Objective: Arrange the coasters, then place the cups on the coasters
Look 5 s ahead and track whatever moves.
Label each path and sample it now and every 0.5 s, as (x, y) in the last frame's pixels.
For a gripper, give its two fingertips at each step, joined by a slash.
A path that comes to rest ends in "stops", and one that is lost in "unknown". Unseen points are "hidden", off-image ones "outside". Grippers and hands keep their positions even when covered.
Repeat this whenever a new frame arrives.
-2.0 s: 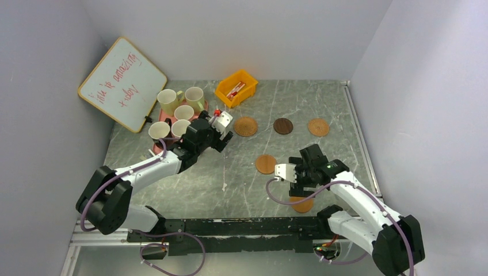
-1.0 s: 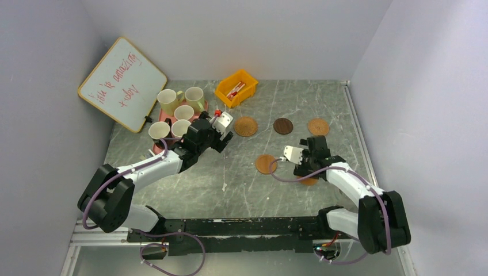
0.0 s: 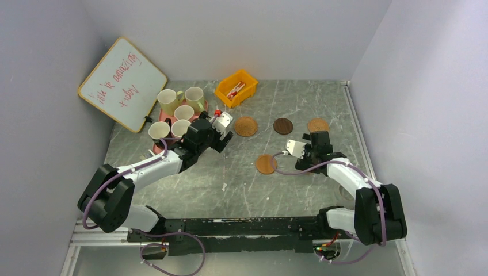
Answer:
robot's right gripper: (313, 163)/(319, 143) (304, 151)/(315, 133) (302, 147)/(316, 132) (303, 150)/(316, 135) (303, 153)/(316, 136) (312, 147)/(326, 132) (324, 159)/(338, 143) (322, 163)/(336, 147) (319, 162)/(333, 146) (318, 163)/(331, 147) (320, 157)/(335, 142)

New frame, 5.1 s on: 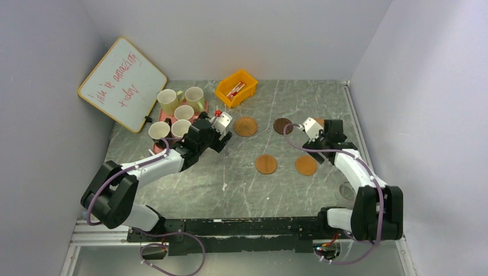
robot's left gripper: (207, 124)/(223, 137) (198, 111)/(216, 124) (171, 99)/(192, 110) (166, 114)/(187, 123) (168, 116)/(188, 125) (172, 120)/(192, 130) (170, 118)/(190, 127) (162, 119)/(183, 126) (160, 118)/(181, 124) (171, 121)/(190, 129) (174, 123)/(193, 132)
robot's right gripper: (320, 154)/(335, 138) (292, 132)/(309, 116) (262, 144)/(274, 125) stops

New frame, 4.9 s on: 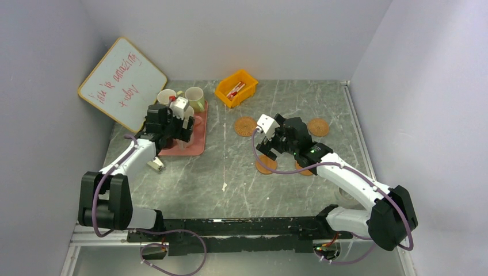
pink mug: (184, 134) (185, 135) (186, 136) (187, 137) (206, 142) (218, 145) stops
robot's left gripper: (174, 123)/(192, 131) (176, 123)/(194, 132) (178, 123)/(195, 131) (180, 125)/(195, 134) (204, 129)/(217, 142) (214, 132)/(226, 144) (211, 121)/(227, 135) (170, 112)/(191, 120) (162, 115)/(183, 122) stops
robot's right gripper: (264, 147)/(276, 128) (263, 148)/(276, 128) (263, 148)/(275, 128) (263, 148)/(276, 128) (263, 148)/(275, 129) (263, 148)/(275, 128) (263, 148)/(275, 128) (242, 156)/(250, 134) (211, 167)/(218, 145) (206, 152)/(220, 133) (212, 151)/(225, 134)

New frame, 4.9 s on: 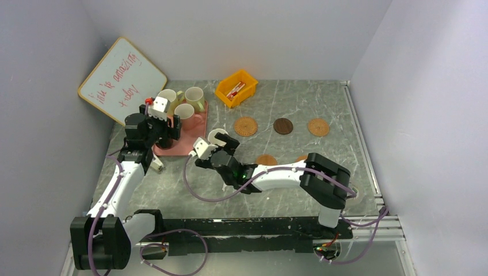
pink mug: (219, 143) (219, 143) hidden (219, 143) (219, 143) (219, 143) (219, 143) (223, 138) (254, 118) (311, 98) (331, 106)
robot's right gripper: (211, 151)/(224, 134) (217, 153)/(230, 135) (222, 151)/(235, 135) (222, 149)/(232, 137) (224, 150)/(232, 140) (224, 150)/(231, 141) (226, 148)/(228, 146) (228, 149)/(230, 146) (253, 123)/(255, 121) (319, 105)/(322, 104) (333, 112)/(337, 112)

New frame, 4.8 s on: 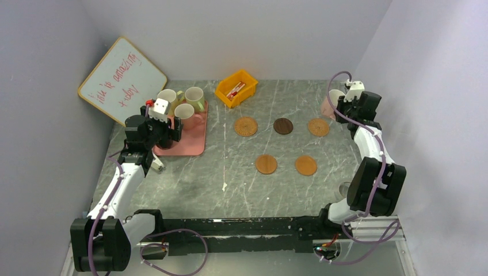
pink mug: (332, 104) (329, 110) (327, 112) (326, 114) (324, 116) stops
robot's right gripper: (334, 111)/(338, 111) (330, 120)/(333, 120) (330, 118)/(333, 118) (329, 121)/(332, 120) stops

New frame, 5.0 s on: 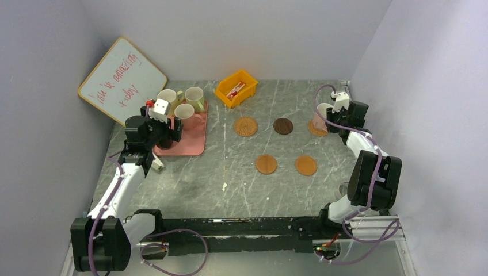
robot's right gripper: (326, 122)/(330, 121) (325, 123)/(331, 121) (327, 120)/(334, 118) (322, 123)/(343, 115) (301, 128)/(318, 113) (290, 141)/(305, 126) (287, 143)/(302, 127) stops

